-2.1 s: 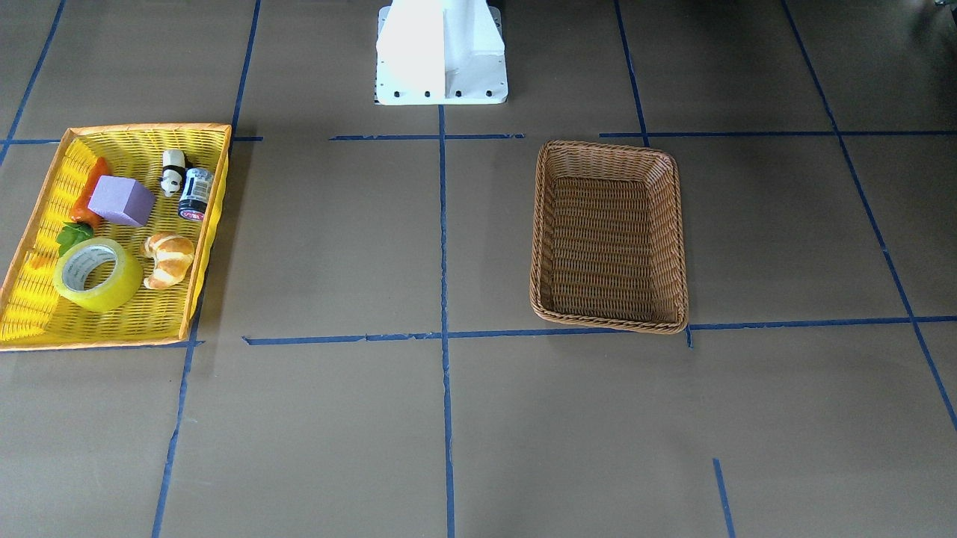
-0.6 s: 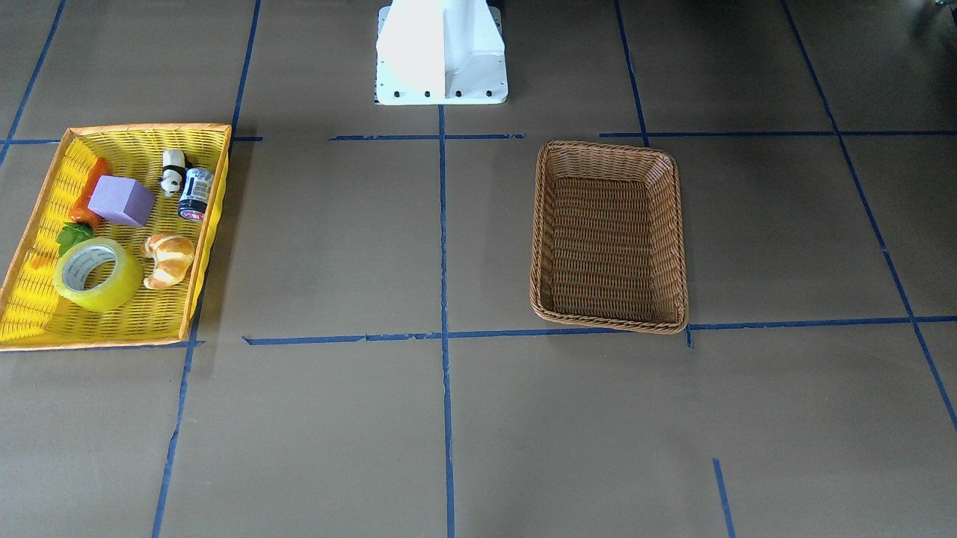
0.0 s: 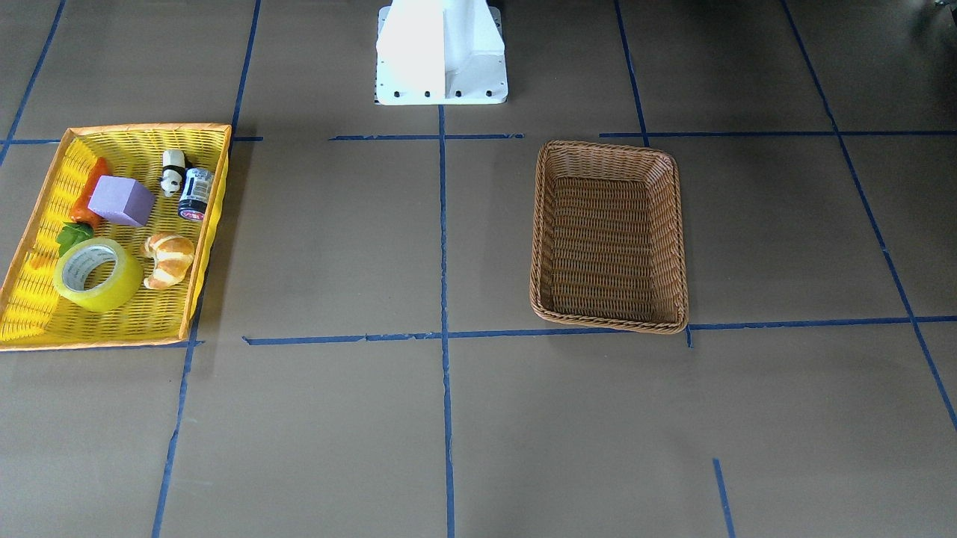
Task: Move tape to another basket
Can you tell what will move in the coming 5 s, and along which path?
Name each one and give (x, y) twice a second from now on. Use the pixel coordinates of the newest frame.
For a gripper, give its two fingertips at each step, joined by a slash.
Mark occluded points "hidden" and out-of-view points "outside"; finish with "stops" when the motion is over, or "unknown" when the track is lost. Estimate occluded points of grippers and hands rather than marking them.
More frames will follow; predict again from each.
yellow tape roll: (97, 275) (97, 275) (97, 275) (97, 275) (97, 275) (97, 275) (91, 274) (81, 273) (79, 271) (155, 255) (231, 240)
robot's left gripper: outside outside outside outside outside outside outside outside outside outside (951, 214)/(904, 207)
robot's right gripper: outside outside outside (51, 257)/outside (82, 276)/(24, 281) (101, 276)/(45, 281) (105, 276)/(57, 281) (84, 281)/(72, 282) (57, 279)/(46, 280) (106, 277)/(95, 278) (219, 249)/(211, 250)

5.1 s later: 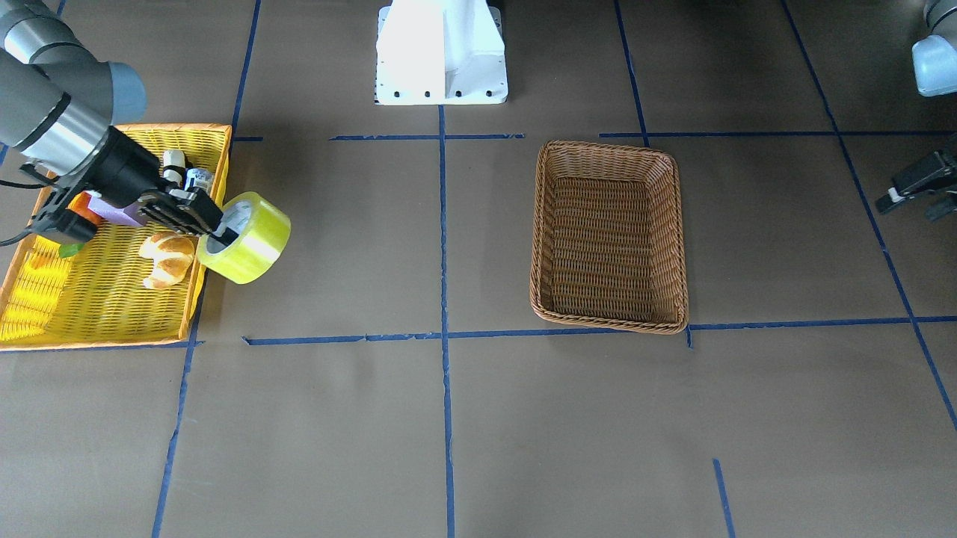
yellow tape roll: (244, 238) (318, 193) (345, 136) (366, 77) (382, 46) (398, 30) (411, 27) (424, 25) (435, 24) stops
robot's left gripper: (924, 216)/(879, 210) (782, 206)/(749, 201) (714, 177)/(695, 169) (643, 142)/(636, 125) (569, 90)/(580, 65) (502, 41)/(511, 14) (469, 20)/outside (458, 16)/outside (435, 5)/outside (417, 6)/outside (413, 8)/outside
robot's right gripper: (238, 242)/(231, 243) (319, 200)/(314, 202) (349, 141)/(346, 145) (376, 91)/(376, 97) (389, 57)/(390, 64) (410, 43)/(410, 50) (421, 38)/(421, 45) (438, 31)/(438, 38) stops

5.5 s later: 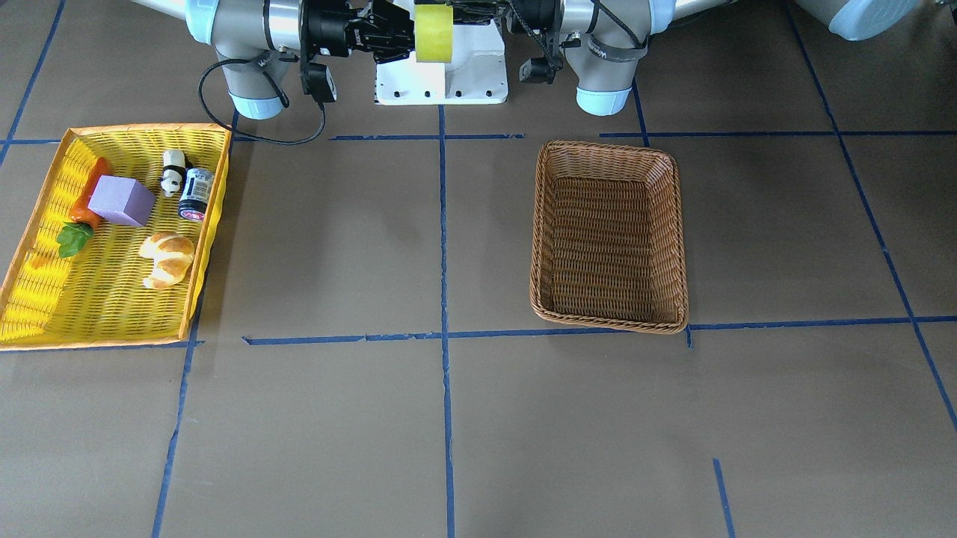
yellow tape roll: (434, 21) (434, 20) (441, 22) (465, 29) (489, 38) (528, 80) (567, 122) (587, 156) (604, 185) (611, 203) (609, 211)
robot's left gripper: (414, 7)/outside (412, 7)/outside (412, 4)/outside (417, 6)/(417, 1) (469, 30)/(469, 25) (514, 83)/(511, 78) (543, 126)/(538, 121) (559, 157)/(552, 154) (575, 187)/(566, 185) (584, 205)/(574, 204) (595, 221)/(585, 221)
robot's right gripper: (440, 34)/(440, 41) (440, 35)/(439, 41) (435, 24)/(433, 51) (427, 24)/(426, 57) (414, 40)/(412, 72) (370, 108)/(360, 141) (338, 186)/(303, 210) (295, 189)/(241, 204) (191, 201)/(125, 214) (80, 204)/(3, 220) (2, 199)/outside

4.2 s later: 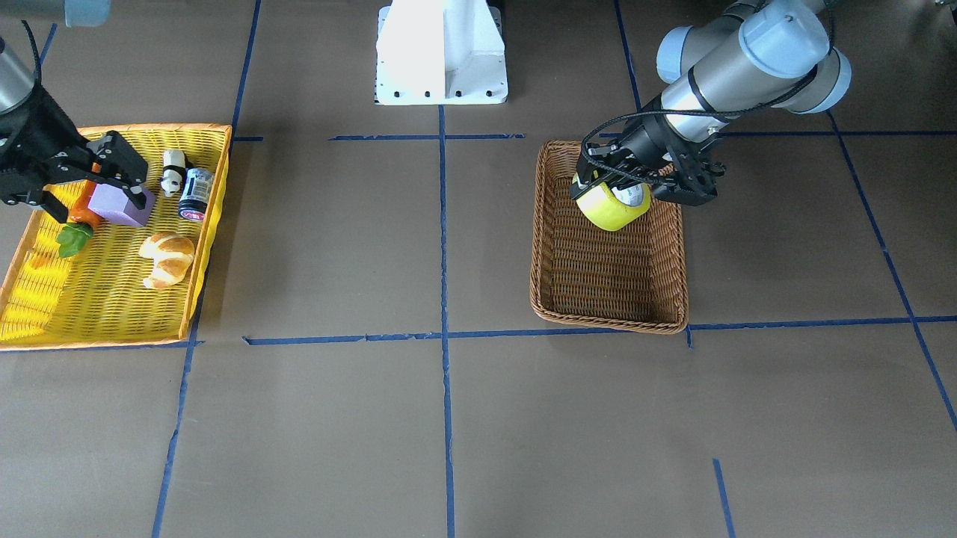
yellow tape roll: (612, 199) (610, 207) (608, 215) (606, 220) stops
robot's left gripper: (581, 195)/(572, 194) (589, 214)/(579, 213) (591, 221)/(581, 221) (592, 218)/(572, 218) (643, 202)/(590, 201) (729, 184)/(669, 178) (855, 174)/(794, 166) (934, 178)/(872, 171) outside/(938, 173) outside outside
robot's right gripper: (141, 205)/(70, 218) (35, 201)/outside outside outside outside outside outside outside outside outside outside

